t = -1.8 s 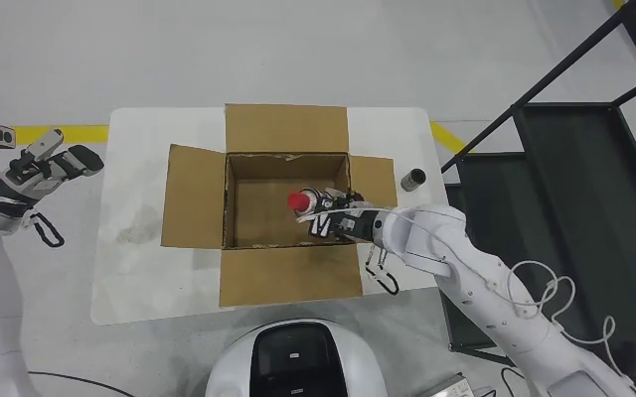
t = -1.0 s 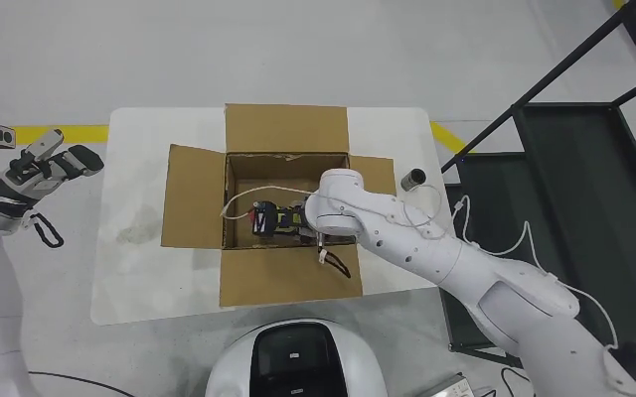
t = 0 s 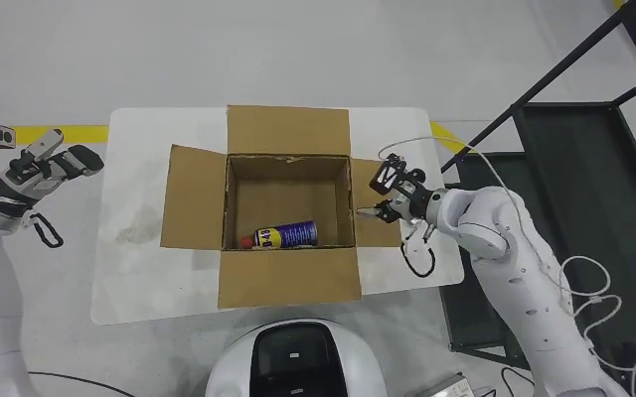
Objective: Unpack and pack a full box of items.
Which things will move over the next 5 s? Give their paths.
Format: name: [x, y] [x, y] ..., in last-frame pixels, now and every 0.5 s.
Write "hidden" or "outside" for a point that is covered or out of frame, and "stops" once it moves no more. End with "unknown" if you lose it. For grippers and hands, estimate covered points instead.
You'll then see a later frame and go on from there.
silver metal flange: hidden [415, 216] [415, 216] [415, 216] [415, 217] [417, 214] [421, 198] [394, 180] [359, 184] [340, 189] [307, 195]
robot's right gripper: [377, 192] [406, 194] [439, 192] [430, 210] [417, 216] [414, 218] [430, 199] [386, 186] [364, 187] [336, 192] [311, 197]

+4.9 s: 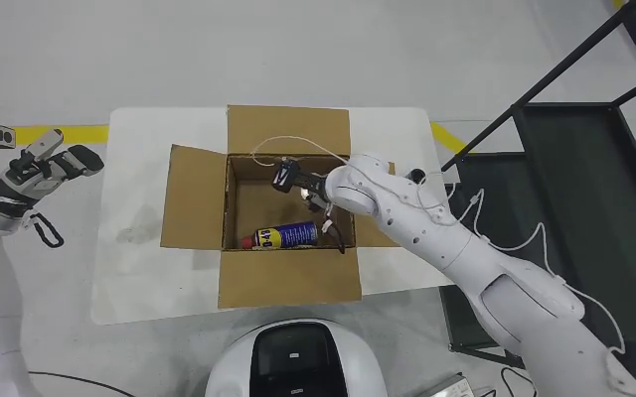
silver metal flange: [307, 193] [307, 206] [307, 210] stops
dark metal tube: [413, 180] [413, 180] [413, 180] [413, 180] [413, 180] [413, 180] [413, 180] [411, 178] [411, 166] [386, 152] [337, 161]
robot's right gripper: [312, 195] [308, 201] [298, 190] [374, 177] [385, 177] [438, 164] [417, 179] [411, 180] [414, 167] [401, 141] [330, 173]

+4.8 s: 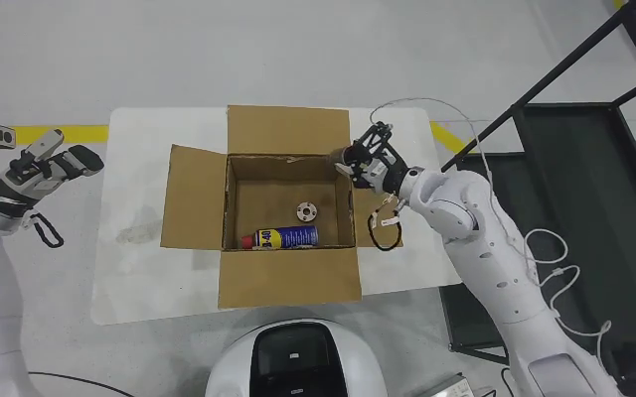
dark metal tube: [343, 157] [327, 168] [298, 183] [279, 193] [282, 198] [282, 198] [282, 198] [282, 198] [281, 199] stops
robot's left gripper: [74, 146] [74, 146] [74, 146] [74, 146] [74, 146] [113, 157] [163, 163] [187, 147] [239, 163] [246, 173] [228, 156]
robot's right gripper: [347, 162] [330, 172] [296, 188] [278, 197] [277, 192] [303, 209] [320, 208] [361, 187] [401, 183] [388, 196] [335, 212]

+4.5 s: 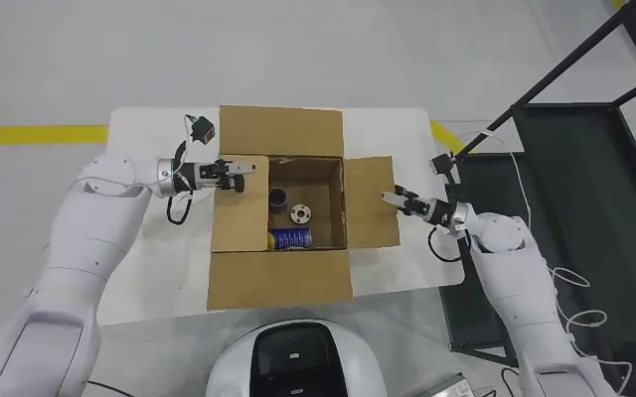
robot's left gripper: [246, 173] [228, 156] [150, 122] [152, 138] [172, 118] [171, 115] [187, 114] [200, 111] [205, 112] [210, 113] [213, 104]
robot's right gripper: [388, 196] [335, 212] [305, 212] [321, 212] [356, 239] [356, 239] [373, 239] [349, 284] [352, 290] [354, 283] [354, 283]

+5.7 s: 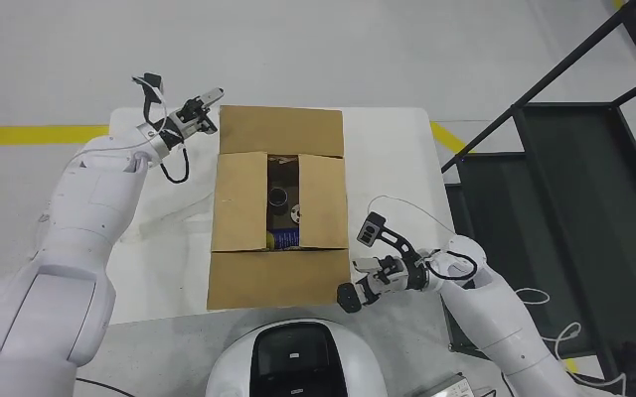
robot's left gripper: [214, 106] [222, 114] [230, 100] [223, 105] [222, 141] [226, 168] [223, 183] [219, 181] [190, 156] [184, 140] [173, 155]
robot's right gripper: [351, 282] [369, 256] [347, 289] [336, 271] [343, 228] [344, 204] [327, 199] [327, 193] stops

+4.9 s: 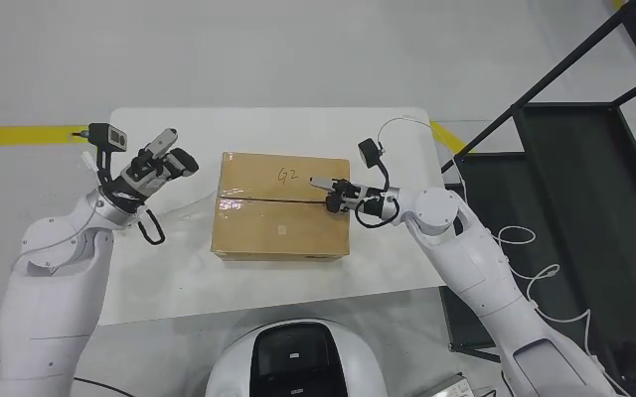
clear tape strip: [165, 215] [165, 215] [165, 215] [165, 215] [165, 215] [166, 215] [167, 214] [171, 202] [178, 183] [191, 176] [200, 176]
robot's left gripper: [180, 147] [159, 175] [160, 176] [158, 220] [163, 216] [173, 224] [173, 215] [157, 207] [159, 183] [191, 177] [217, 178]

